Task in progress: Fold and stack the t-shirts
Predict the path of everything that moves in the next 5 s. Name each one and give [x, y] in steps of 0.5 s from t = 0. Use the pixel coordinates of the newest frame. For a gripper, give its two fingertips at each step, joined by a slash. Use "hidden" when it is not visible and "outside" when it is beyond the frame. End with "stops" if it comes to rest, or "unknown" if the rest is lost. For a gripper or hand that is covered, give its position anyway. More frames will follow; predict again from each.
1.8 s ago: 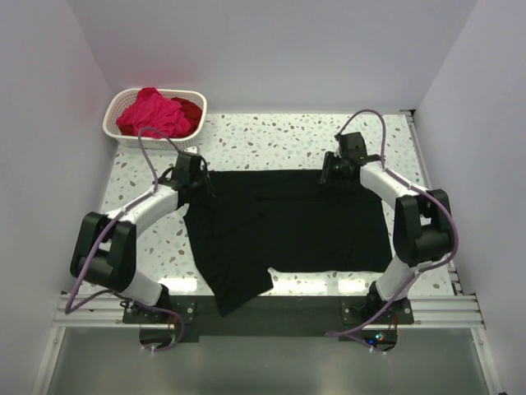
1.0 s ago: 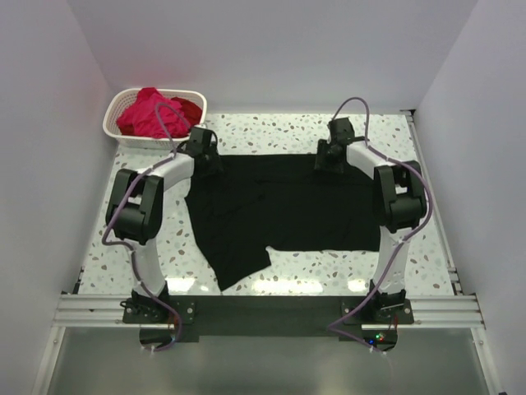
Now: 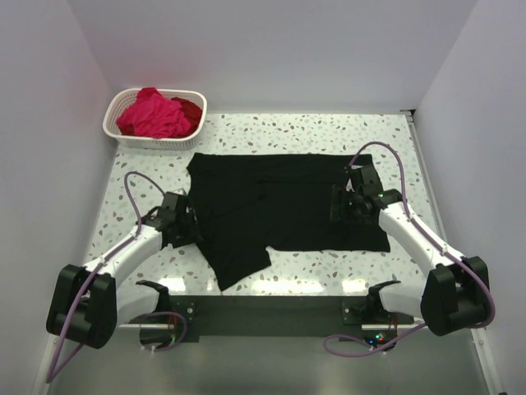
black t-shirt: [279, 209] [279, 209] [279, 209] [279, 209] [279, 209] [279, 208] [277, 204] [276, 196] [275, 192] stops
robot's left gripper: [189, 242]/[201, 238] [196, 236]/[200, 235] [199, 237]/[199, 237] [199, 235]/[199, 235] [199, 235]/[199, 235] [199, 234]/[199, 234] [195, 217]/[195, 217] [192, 204]/[192, 204] [195, 197]/[195, 197] [195, 191]/[195, 191] [194, 190]/[194, 190]
robot's right gripper: [330, 217]/[349, 218] [338, 218]/[357, 220] [372, 229]/[387, 238] [378, 246]/[388, 254] [381, 248]/[387, 253] [385, 246]/[385, 246] [385, 218]/[385, 218] [378, 194]/[378, 194] [378, 194]/[378, 194] [376, 196]/[376, 196] [375, 187]/[375, 187]

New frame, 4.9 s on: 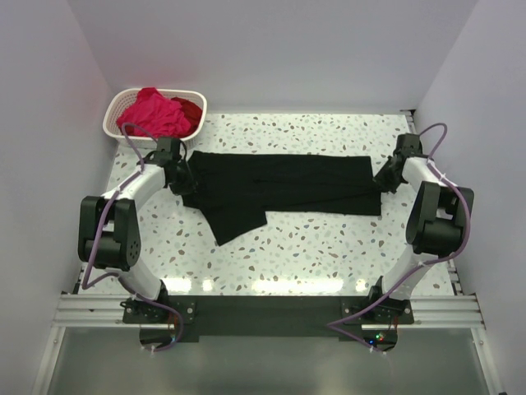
black t-shirt: [275, 188] [275, 188] [275, 188] [275, 188] [276, 187] [279, 184] [280, 183] [280, 183] [280, 183] [281, 190] [279, 202]
robot's left gripper: [194, 190]/[194, 190] [191, 191]/[195, 190] [191, 197]/[210, 191] [209, 235]/[220, 233] [220, 229]/[220, 229] [226, 162]/[226, 162] [226, 155]/[228, 154] [214, 159]/[224, 156] [204, 187]/[211, 185] [198, 214]/[203, 212] [186, 219]/[201, 212]
robot's right gripper: [375, 188]/[375, 188] [367, 187]/[375, 193] [332, 181]/[354, 187] [310, 209]/[332, 211] [308, 216]/[329, 217] [309, 215]/[330, 215] [309, 213]/[330, 213] [322, 196]/[340, 199] [348, 194]/[361, 202] [355, 203]/[366, 213] [332, 206]/[346, 213]

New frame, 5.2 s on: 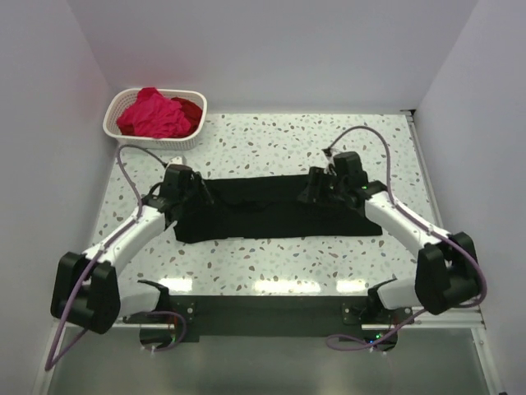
black t-shirt: [279, 207] [279, 207] [279, 207] [279, 207] [279, 207] [279, 207] [281, 215] [283, 225] [285, 233] [286, 222] [287, 206]
robot's left gripper: [195, 206]/[211, 198] [206, 181]/[216, 176] [212, 185]/[214, 184] [211, 187]/[211, 187] [198, 184]/[208, 179] [195, 215]/[210, 209] [201, 205]/[215, 200] [229, 160]/[248, 158] [166, 117]/[197, 108] [161, 191]/[190, 185] [181, 198]/[208, 196]
robot's right gripper: [298, 197]/[312, 199] [256, 179]/[263, 180] [239, 194]/[243, 194] [246, 213]/[247, 213] [256, 209]/[264, 208] [287, 213]/[302, 208] [293, 230]/[308, 225] [253, 251]/[268, 244] [252, 188]/[261, 186] [246, 169]/[251, 170] [267, 136]/[276, 140]

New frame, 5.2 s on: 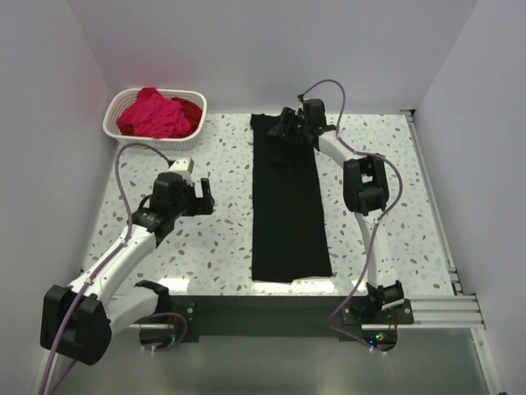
black t-shirt: [288, 198] [288, 198] [288, 198] [288, 198] [288, 198] [285, 199] [282, 199] [281, 191] [281, 186] stops
robot's left gripper: [187, 201]/[213, 200] [217, 232]/[241, 232] [232, 266]/[253, 268] [241, 269]/[258, 272] [249, 273]/[258, 275] [253, 286]/[253, 286] [248, 275]/[248, 275] [246, 209]/[246, 209] [247, 191]/[247, 191] [248, 185]/[248, 185] [238, 183]/[254, 183]
robot's right gripper: [269, 131]/[281, 136] [306, 174]/[322, 177] [321, 256]/[336, 258] [325, 267]/[332, 268] [325, 268]/[325, 268] [320, 277]/[320, 277] [316, 261]/[316, 261] [314, 203]/[314, 203] [315, 191]/[315, 191] [314, 187]/[314, 187] [311, 184]/[318, 185]

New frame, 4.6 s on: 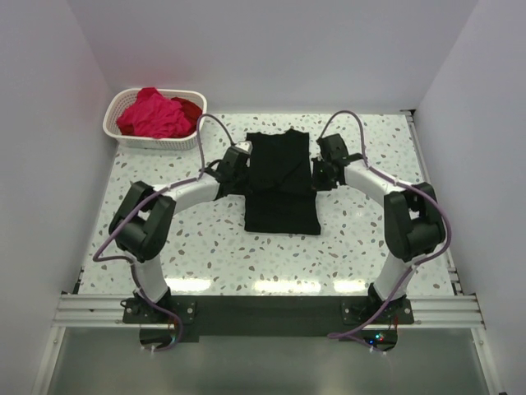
robot's left gripper: [247, 188]/[249, 188] [242, 176]/[258, 176] [249, 206]/[263, 207] [238, 216]/[254, 217] [233, 219]/[255, 219] [242, 216]/[261, 217] [249, 218]/[266, 218] [250, 219]/[266, 219] [250, 218]/[266, 217] [258, 225]/[267, 223] [248, 239]/[258, 236]
robot's right gripper: [313, 188]/[313, 188] [308, 179]/[315, 179] [287, 199]/[290, 198] [285, 163]/[290, 163] [283, 192]/[290, 192] [266, 200]/[270, 201] [253, 199]/[255, 200] [242, 198]/[243, 199] [243, 203]/[243, 204] stops

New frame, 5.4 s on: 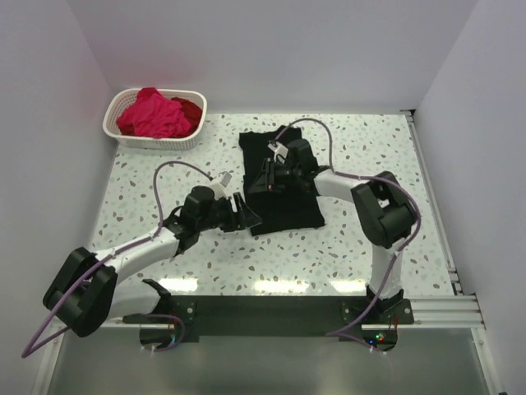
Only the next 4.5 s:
robot's left gripper: [249, 222]/[261, 219] [260, 230]/[267, 228] [247, 232]/[253, 230] [245, 232]/[253, 230] [245, 232]/[252, 230] [234, 231]/[247, 228] [222, 223]/[242, 222] [224, 226]/[244, 225] stops
robot's right gripper: [249, 190]/[252, 191] [298, 206]/[300, 207] [303, 211]/[305, 213] [266, 230]/[268, 232] [283, 219]/[285, 221] [300, 216]/[306, 218] [307, 237]/[321, 238] [305, 243]/[316, 243] [302, 235]/[314, 236] [304, 239]/[313, 239]

